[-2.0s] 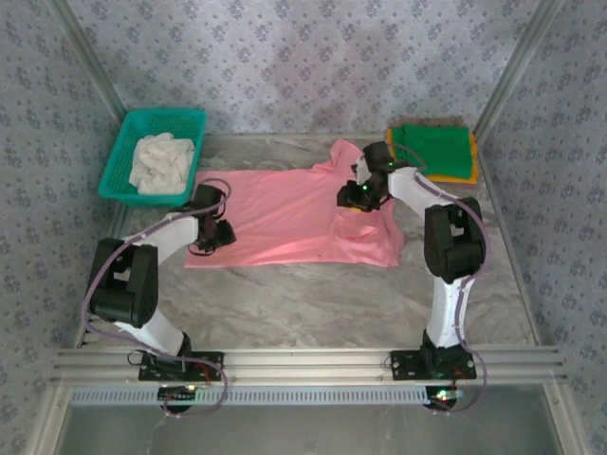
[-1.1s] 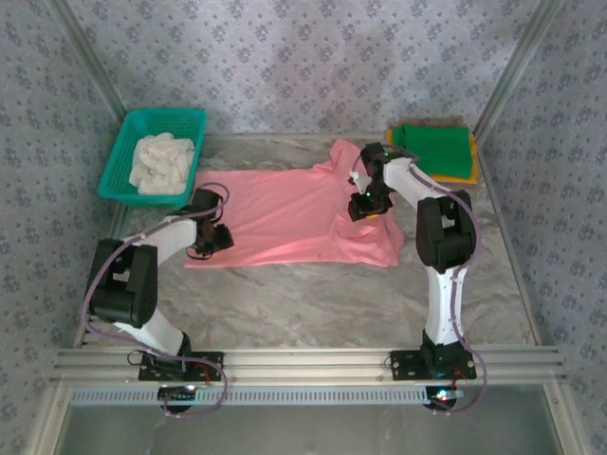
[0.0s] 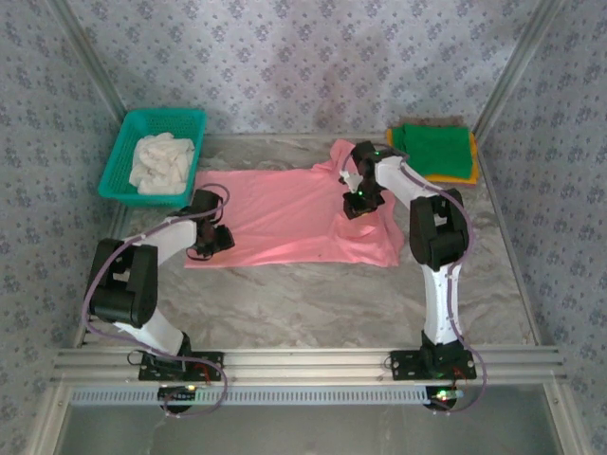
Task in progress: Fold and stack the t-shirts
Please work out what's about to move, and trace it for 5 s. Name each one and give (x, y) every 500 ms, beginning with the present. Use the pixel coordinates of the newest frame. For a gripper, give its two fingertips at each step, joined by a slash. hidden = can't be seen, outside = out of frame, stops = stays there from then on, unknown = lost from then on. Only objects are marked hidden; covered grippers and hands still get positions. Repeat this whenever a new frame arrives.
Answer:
robot's left gripper: (218, 242)/(229, 238) (218, 242)/(229, 238) (217, 243)/(228, 238) (217, 244)/(228, 239) (217, 244)/(228, 239) (216, 244)/(227, 239) (215, 242)/(226, 238) (209, 243)/(217, 238) (214, 252)/(222, 246) (208, 265)/(217, 258) (213, 261)/(221, 255)
robot's right gripper: (350, 216)/(357, 214) (355, 219)/(367, 215) (358, 222)/(364, 220) (355, 225)/(364, 222) (357, 225)/(358, 225) (356, 206)/(357, 206) (360, 199)/(362, 198) (371, 223)/(371, 223) (386, 238)/(387, 238) (404, 227)/(404, 227) (380, 247)/(380, 247)

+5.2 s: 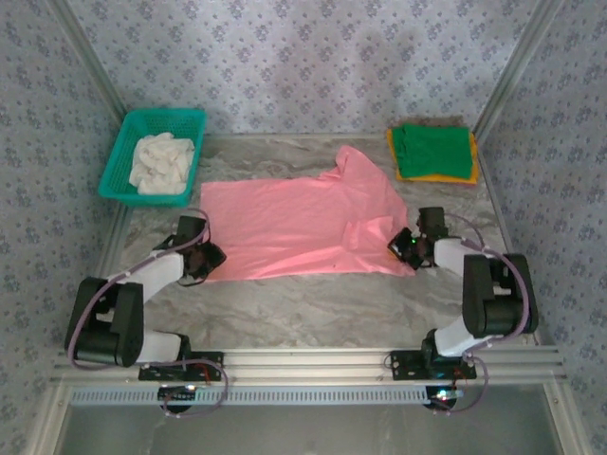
pink t-shirt: (306, 223) (311, 237) stops
robot's left gripper: (213, 259)/(220, 253) (217, 277)/(225, 270) (194, 204)/(204, 196) (204, 203)/(217, 195) (207, 205)/(220, 198) (207, 207)/(220, 199) (201, 201)/(218, 193) (206, 196)/(215, 191) (211, 191)/(212, 191) (208, 189)/(221, 182) (213, 190)/(227, 183)
robot's right gripper: (391, 248)/(391, 248) (408, 263)/(408, 263) (371, 153)/(376, 155) (348, 161)/(359, 166) (338, 168)/(353, 170) (345, 167)/(348, 167) (354, 159)/(354, 159) (360, 161)/(360, 161) (375, 159)/(376, 159) (368, 160)/(370, 161) (366, 159)/(367, 160)

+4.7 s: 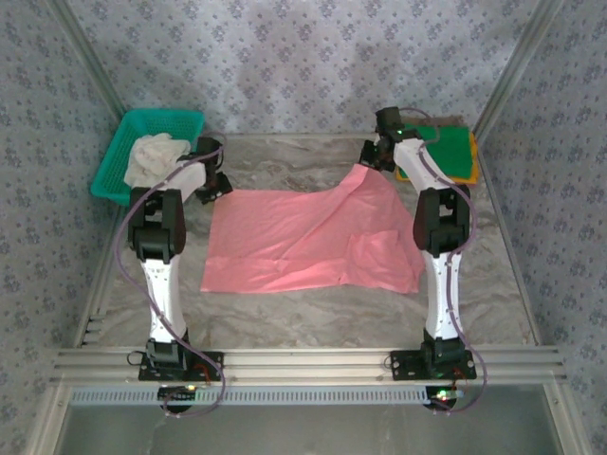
robot's left gripper: (213, 192)/(226, 185) (213, 190)/(230, 181) (218, 186)/(224, 183) (223, 183)/(223, 183) (210, 196)/(210, 196) (204, 180)/(204, 180) (196, 191)/(197, 191) (200, 189)/(200, 189) (199, 201)/(199, 201) (200, 202)/(200, 202) (198, 209)/(198, 209)
robot's right gripper: (367, 160)/(368, 161) (366, 159)/(367, 159) (365, 159)/(365, 159) (364, 158)/(365, 158) (362, 152)/(362, 152) (361, 152)/(362, 152) (366, 171)/(367, 171) (366, 166)/(367, 167) (370, 177)/(370, 177) (373, 177)/(374, 177) (376, 181)/(376, 181)

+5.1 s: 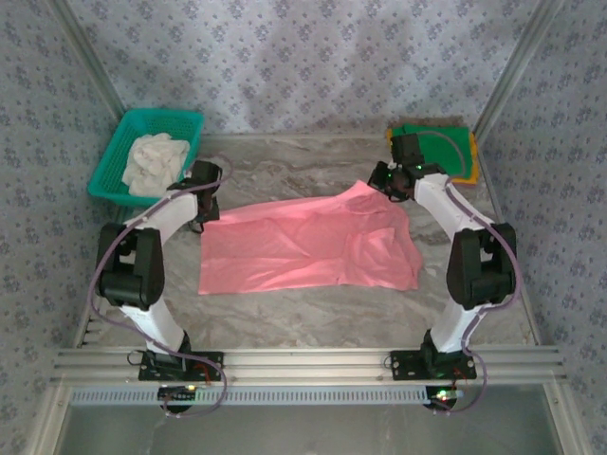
pink t-shirt: (311, 243) (311, 250) (312, 250) (312, 250) (312, 250) (311, 251) (311, 252) (307, 251) (298, 245) stops
robot's left gripper: (198, 208)/(198, 208) (196, 227)/(207, 226) (201, 214)/(215, 212) (262, 205)/(274, 209) (287, 223)/(292, 225) (267, 227)/(274, 230) (226, 220)/(234, 220) (212, 258)/(219, 255) (216, 273)/(224, 269) (220, 247)/(227, 244) (219, 261)/(226, 258)
robot's right gripper: (376, 180)/(376, 181) (373, 209)/(378, 212) (383, 203)/(390, 207) (367, 204)/(368, 205) (375, 210)/(375, 210) (377, 209)/(378, 210) (367, 203)/(367, 203) (355, 202)/(356, 202) (324, 165)/(325, 165) (346, 172)/(347, 173) (348, 187)/(352, 190)

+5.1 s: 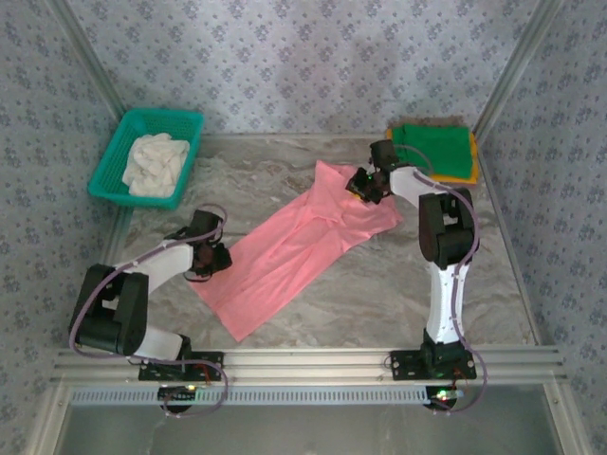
robot's right gripper: (348, 189)/(353, 192) (346, 194)/(352, 198) (344, 185)/(350, 189) (346, 186)/(350, 189) (346, 182)/(347, 182) (351, 174)/(352, 174) (359, 187)/(359, 188) (360, 187)/(361, 188) (363, 195)/(368, 201) (339, 216)/(345, 221) (339, 219)/(341, 220)

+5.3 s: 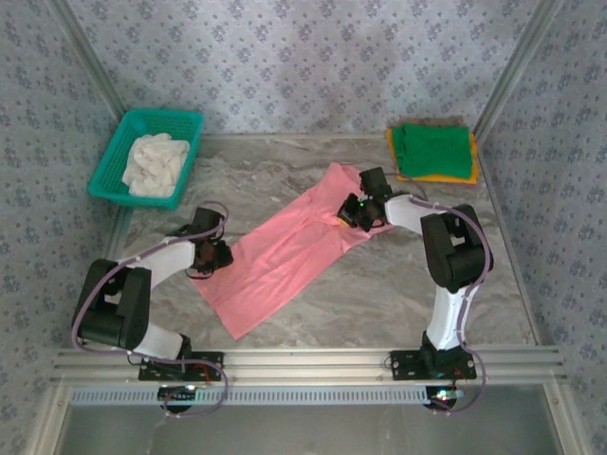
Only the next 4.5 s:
pink t-shirt: (298, 246) (297, 246) (297, 246) (299, 248) (292, 235) (292, 226) (295, 225) stops
robot's left gripper: (221, 257)/(228, 254) (221, 258)/(228, 254) (222, 256)/(229, 253) (228, 267)/(235, 263) (233, 273)/(240, 269) (266, 264)/(272, 261) (240, 261)/(248, 256) (247, 278)/(247, 278) (253, 295)/(253, 295) (245, 289)/(251, 286)
robot's right gripper: (339, 216)/(339, 216) (341, 217)/(342, 218) (351, 224)/(355, 229) (354, 217)/(355, 218) (334, 184)/(334, 185) (317, 154)/(317, 154) (323, 179)/(325, 180) (301, 291)/(302, 291) (324, 294)/(324, 294) (335, 285)/(341, 286)

